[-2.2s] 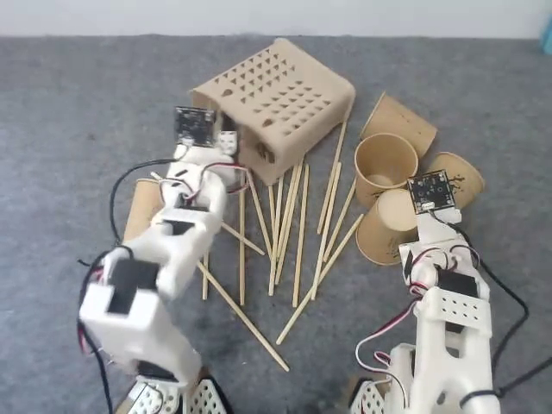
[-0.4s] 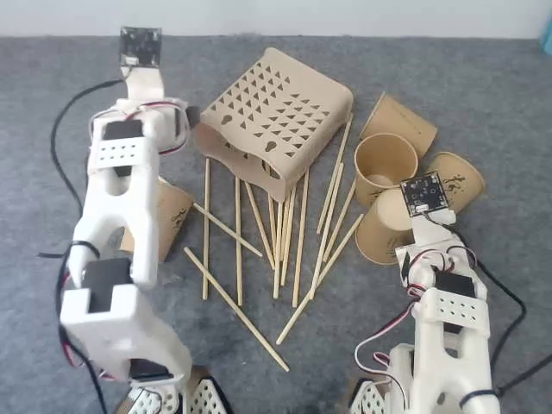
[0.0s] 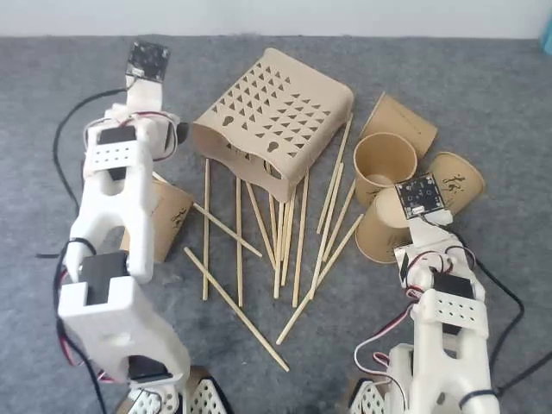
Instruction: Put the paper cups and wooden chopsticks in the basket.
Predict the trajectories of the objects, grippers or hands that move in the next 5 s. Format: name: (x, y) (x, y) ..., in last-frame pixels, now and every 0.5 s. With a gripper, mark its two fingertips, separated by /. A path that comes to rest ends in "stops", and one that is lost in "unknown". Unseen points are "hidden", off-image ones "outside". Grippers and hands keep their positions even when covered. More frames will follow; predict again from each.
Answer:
beige plastic basket: (274, 122) (275, 122) (275, 122) (274, 120) (211, 63) (210, 100) (209, 100) (209, 100) (209, 100) (210, 98) (210, 94)
wooden chopstick: (256, 206) (256, 206) (256, 206) (256, 206) (256, 206) (260, 219) stops
left gripper: (154, 129)/(188, 129) (177, 147)/(208, 154) (185, 129)/(213, 135) (183, 109)/(205, 117) (176, 99)/(184, 97) (169, 93)/(186, 83) (178, 123)/(209, 123) (193, 146)/(233, 152) (201, 148)/(242, 156) (197, 123)/(231, 129) (197, 123)/(230, 132)

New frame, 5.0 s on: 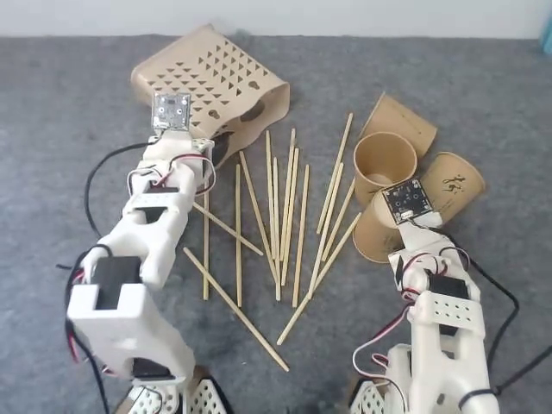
beige plastic basket: (210, 94) (216, 86) (222, 78) (216, 78) (210, 78) (207, 85) (206, 85) (205, 91) (204, 96) (199, 96) (190, 79)
left gripper: (197, 123)/(230, 132) (186, 115)/(208, 120) (176, 107)/(185, 109) (162, 100)/(172, 100) (148, 93)/(158, 92) (145, 97)/(155, 96) (143, 97)/(153, 96) (143, 102)/(153, 100) (143, 107)/(153, 105) (138, 103)/(148, 101) (132, 90)/(142, 87)

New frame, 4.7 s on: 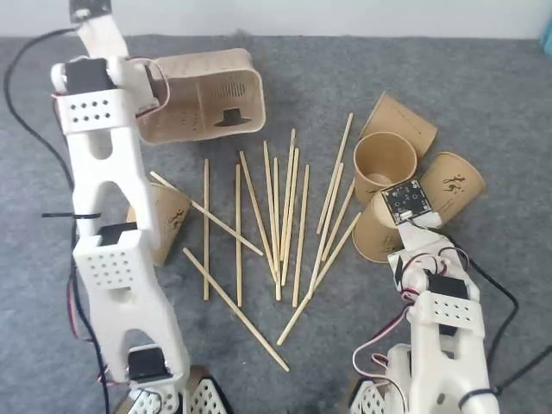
beige plastic basket: (197, 96) (186, 68) (186, 63) (185, 62) (188, 80) (183, 86) (179, 91) (182, 89) (195, 87) (226, 90) (250, 92)
left gripper: (136, 101)/(146, 99) (129, 82)/(139, 79) (134, 72)/(143, 69) (132, 79)/(141, 76) (134, 102)/(144, 98) (130, 103)/(139, 99) (125, 103)/(135, 100) (129, 101)/(139, 98) (141, 96)/(150, 94) (167, 90)/(177, 89) (191, 88)/(200, 88)

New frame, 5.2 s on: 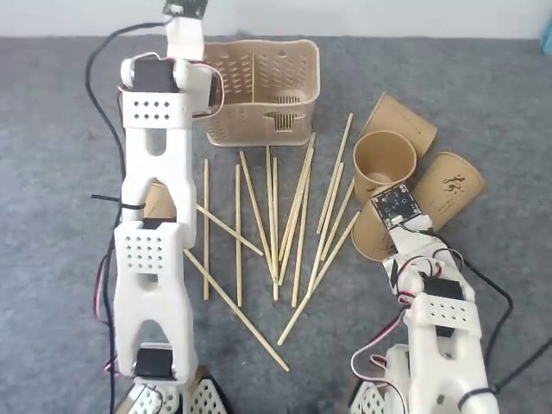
left gripper: (196, 89)/(205, 89) (198, 86)/(212, 87) (203, 87)/(235, 95) (209, 88)/(258, 102) (210, 86)/(266, 111) (207, 82)/(263, 120) (208, 81)/(265, 120) (210, 84)/(268, 121) (206, 85)/(256, 118) (208, 90)/(236, 117) (207, 94)/(237, 124)

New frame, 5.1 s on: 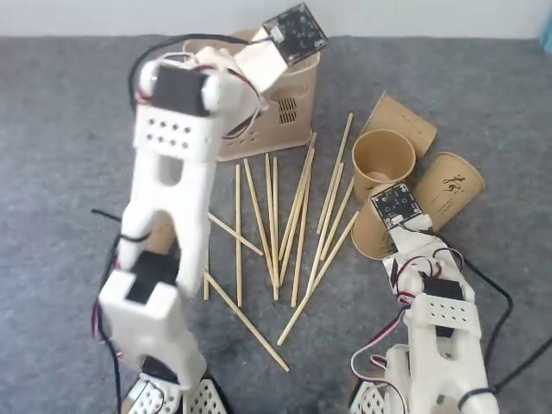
beige plastic basket: (254, 91) (254, 91) (249, 89) (239, 85) (256, 102) (253, 122) (218, 112) (189, 92) (183, 88) stops
wooden chopstick: (260, 223) (260, 223) (260, 223) (260, 223) (262, 230) (268, 254) stops
left gripper: (207, 95)/(237, 125) (202, 95)/(248, 131) (200, 91)/(239, 123) (198, 95)/(221, 122) (215, 114)/(229, 129) (206, 125)/(231, 153) (183, 115)/(208, 140) (161, 105)/(187, 125) (166, 105)/(198, 118) (177, 109)/(209, 119) (193, 118)/(221, 128)

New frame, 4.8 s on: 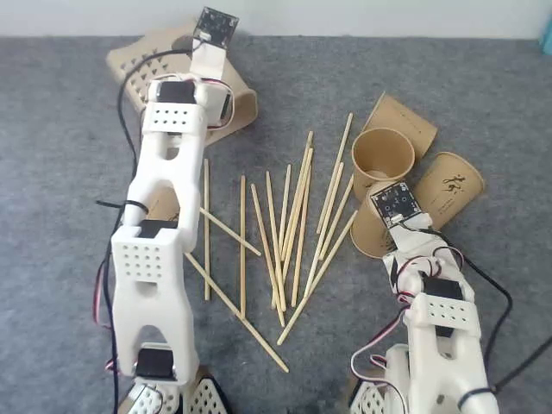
beige plastic basket: (183, 88) (182, 84) (187, 94) (191, 102) (191, 103) (191, 103) (196, 103) (207, 106) (221, 111) (238, 116) (263, 117)
left gripper: (185, 112)/(215, 122) (205, 126)/(230, 137) (220, 153)/(244, 166) (233, 149)/(258, 164) (219, 110)/(257, 124) (207, 79)/(253, 91) (213, 79)/(253, 97) (225, 92)/(258, 117) (239, 102)/(266, 134) (256, 114)/(275, 152) (275, 120)/(286, 159)

